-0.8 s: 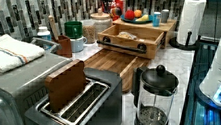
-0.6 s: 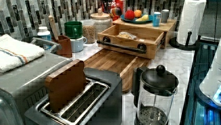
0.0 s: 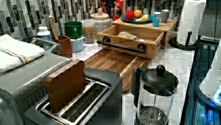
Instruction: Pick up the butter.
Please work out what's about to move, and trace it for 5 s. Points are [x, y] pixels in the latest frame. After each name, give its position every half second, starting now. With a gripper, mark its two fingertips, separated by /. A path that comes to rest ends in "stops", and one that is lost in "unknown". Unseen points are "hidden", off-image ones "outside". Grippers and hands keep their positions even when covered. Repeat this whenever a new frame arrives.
black two-finger robot gripper: [110, 19]/[112, 18] [122, 24]/[124, 24] [129, 19]/[132, 19] [135, 17]/[140, 17] [131, 19]/[139, 19] [132, 27]/[143, 26] [133, 34]/[148, 34] [132, 39]/[148, 39] [134, 40]/[148, 41] [136, 41]/[146, 42] [138, 41]/[143, 42]

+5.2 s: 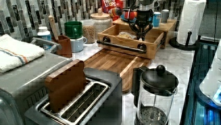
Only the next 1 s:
small wrapped butter stick: [141, 44] [144, 42] [146, 39]
black two-finger robot gripper: [138, 41]/[143, 42] [140, 40]/[146, 40] [142, 37]/[149, 37]

